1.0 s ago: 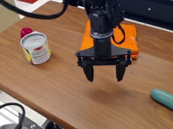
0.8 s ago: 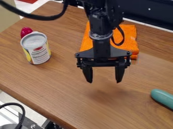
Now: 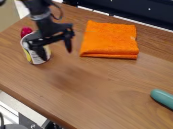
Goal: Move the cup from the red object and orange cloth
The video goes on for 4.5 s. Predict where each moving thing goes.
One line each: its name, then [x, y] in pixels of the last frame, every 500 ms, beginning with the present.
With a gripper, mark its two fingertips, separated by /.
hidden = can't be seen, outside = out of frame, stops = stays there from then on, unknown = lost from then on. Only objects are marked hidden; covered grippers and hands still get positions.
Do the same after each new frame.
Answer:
tin can with white and yellow label: [36, 48] [36, 48] [36, 48] [37, 49] [39, 50] [50, 56] [70, 67] [92, 75] [113, 83] [114, 83]
black robot gripper: [45, 61]/[70, 53] [23, 42]/[46, 32] [11, 35]/[31, 23] [16, 41]/[34, 29] [21, 47]/[38, 35] [33, 55]/[49, 42] [53, 69]/[68, 54] [75, 80]/[87, 62] [96, 87]/[107, 68] [90, 78]/[104, 60]

